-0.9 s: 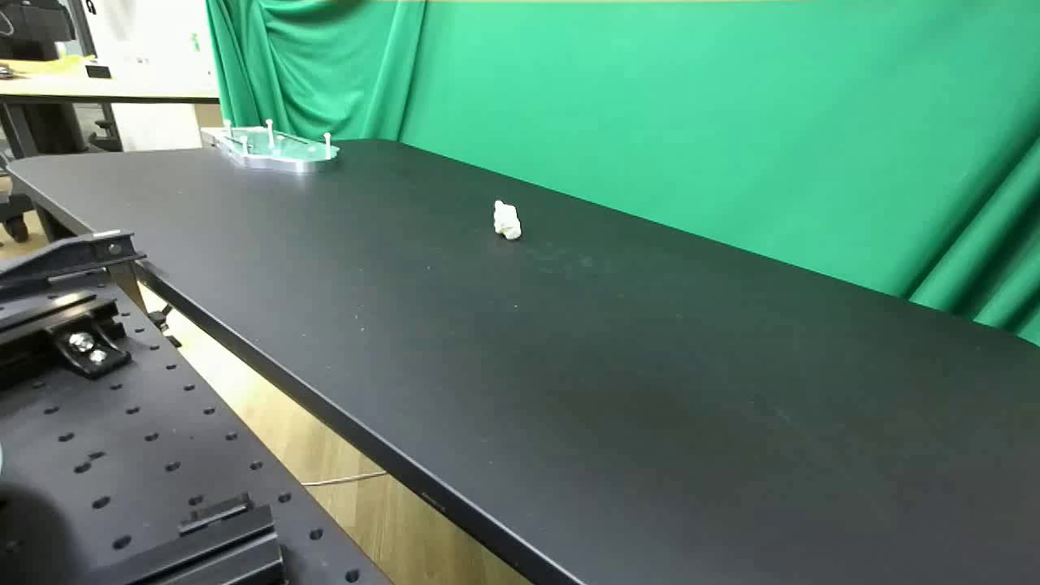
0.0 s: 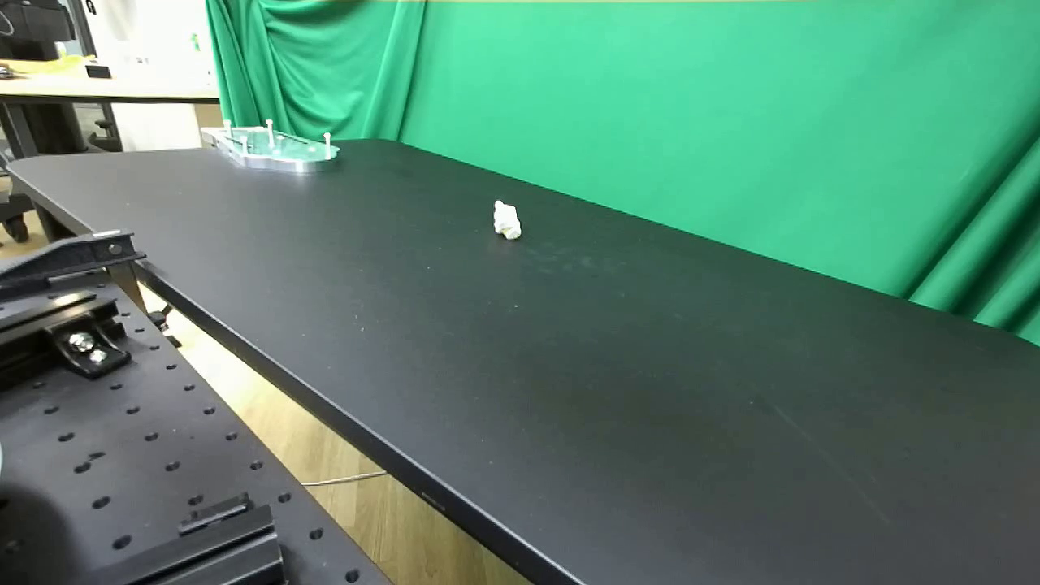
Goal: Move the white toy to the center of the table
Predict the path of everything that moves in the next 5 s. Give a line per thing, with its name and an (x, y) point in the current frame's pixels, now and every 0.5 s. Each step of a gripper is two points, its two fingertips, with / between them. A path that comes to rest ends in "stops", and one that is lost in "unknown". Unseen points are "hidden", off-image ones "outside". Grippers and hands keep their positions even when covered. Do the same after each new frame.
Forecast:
black robot gripper: outside outside (611, 65)/(736, 50) (553, 108)/(643, 104) (532, 122)/(614, 121) (513, 141)/(586, 142) (495, 170)/(561, 172) (482, 197)/(544, 201) (485, 215)/(537, 219) (497, 220)/(529, 224) (490, 214)/(512, 220)

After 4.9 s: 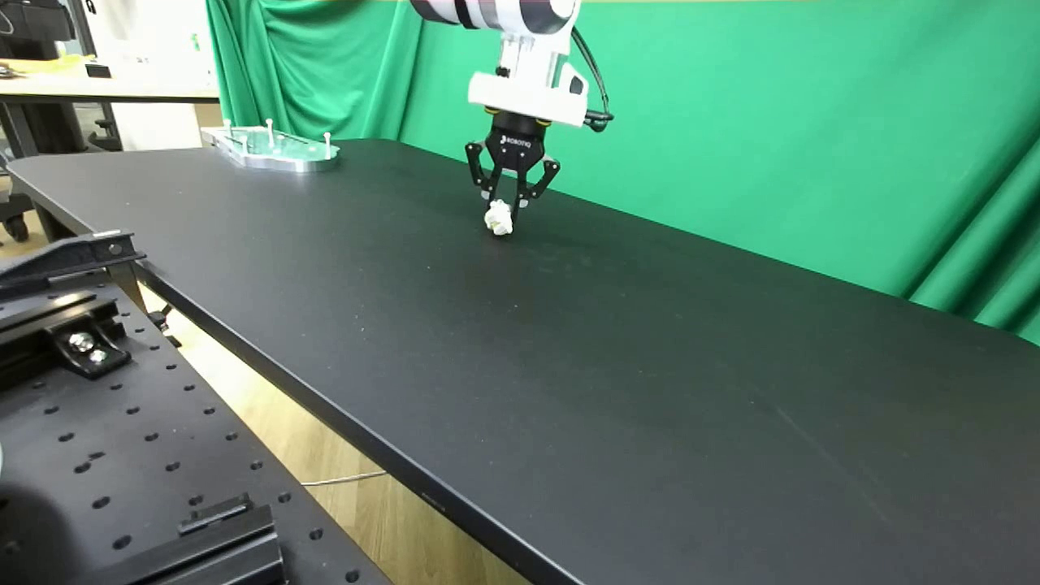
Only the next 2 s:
white toy: (499, 218) (490, 210) (495, 221) (510, 248) (517, 260)
black robot gripper: (491, 216)/(514, 221) (487, 210)/(508, 217) (496, 221)/(517, 232) (519, 233)/(553, 252) (531, 234)/(577, 258)

